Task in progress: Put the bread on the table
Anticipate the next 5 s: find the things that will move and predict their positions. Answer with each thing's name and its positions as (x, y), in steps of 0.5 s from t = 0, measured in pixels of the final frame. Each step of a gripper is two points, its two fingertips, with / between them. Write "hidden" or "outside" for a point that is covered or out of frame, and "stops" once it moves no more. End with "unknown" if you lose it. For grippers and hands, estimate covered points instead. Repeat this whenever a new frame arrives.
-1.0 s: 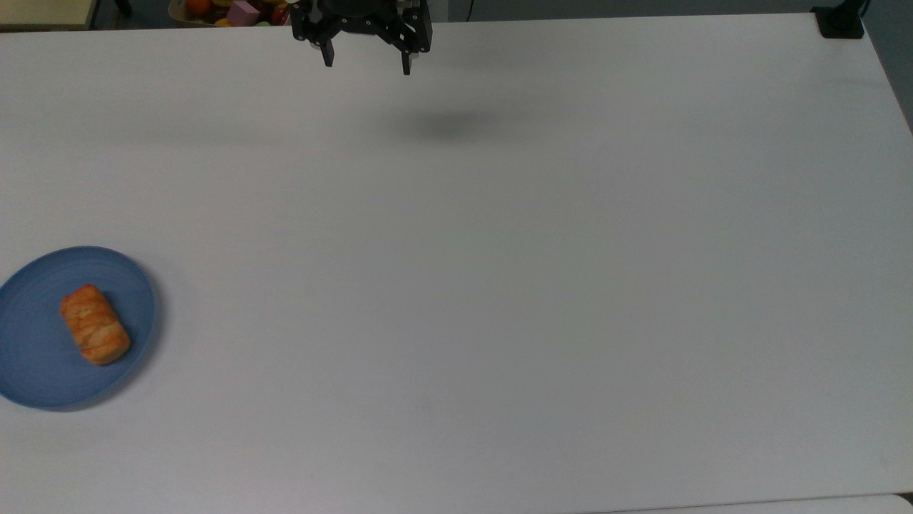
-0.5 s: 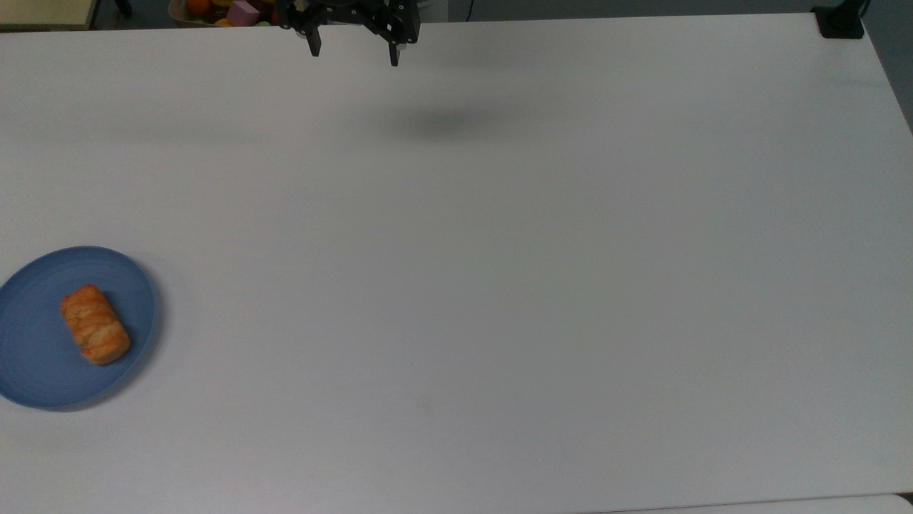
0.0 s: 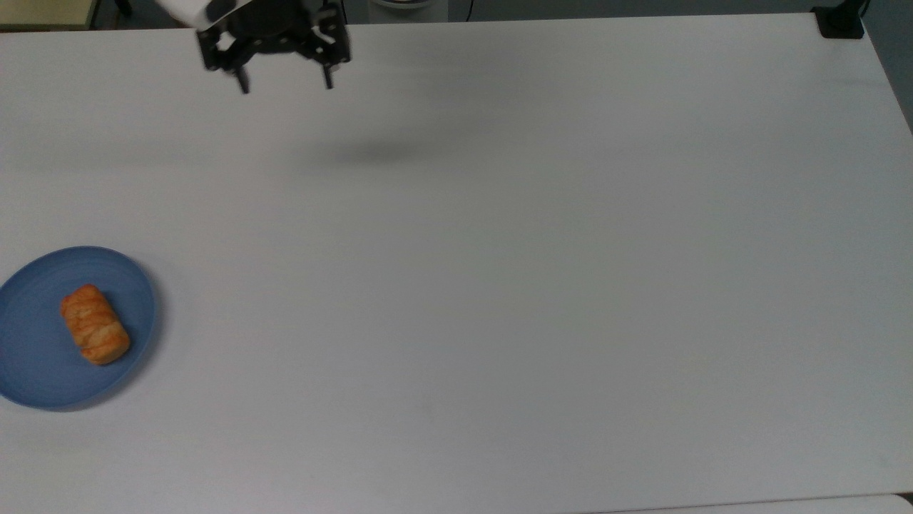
golden-brown bread: (96, 324) (96, 324) (96, 324) (96, 324) (94, 325) (87, 329) (53, 316) (69, 275) (220, 190) (442, 140) (625, 101)
gripper: (247, 90)/(323, 86) (109, 212)/(187, 210) (61, 287)/(141, 287) (68, 315)/(143, 316) (48, 318)/(123, 321) (62, 331)/(104, 332) (59, 329)/(72, 330) (43, 274)/(54, 276) (216, 188)/(226, 188) (439, 139)/(448, 140) (619, 101)/(627, 101)

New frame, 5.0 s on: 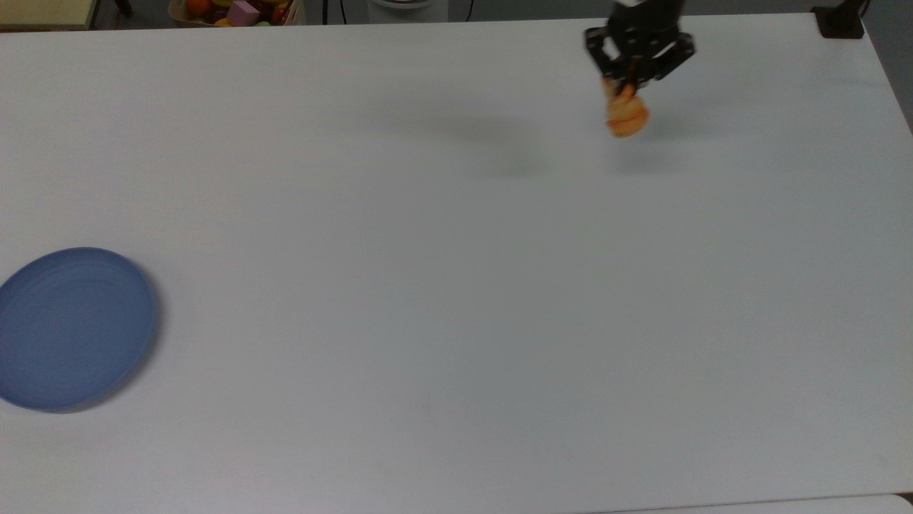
golden-brown bread: (625, 101) (707, 93) (744, 79) (753, 90) stops
gripper: (620, 101)/(628, 101) (704, 95)/(711, 96) (744, 80)/(751, 80) (751, 96)/(764, 97) (741, 104)/(765, 105) (723, 105)/(773, 108) (721, 106)/(774, 110) (735, 92)/(794, 97) (659, 50)/(726, 58) (426, 68)/(498, 83) (277, 61)/(349, 77)

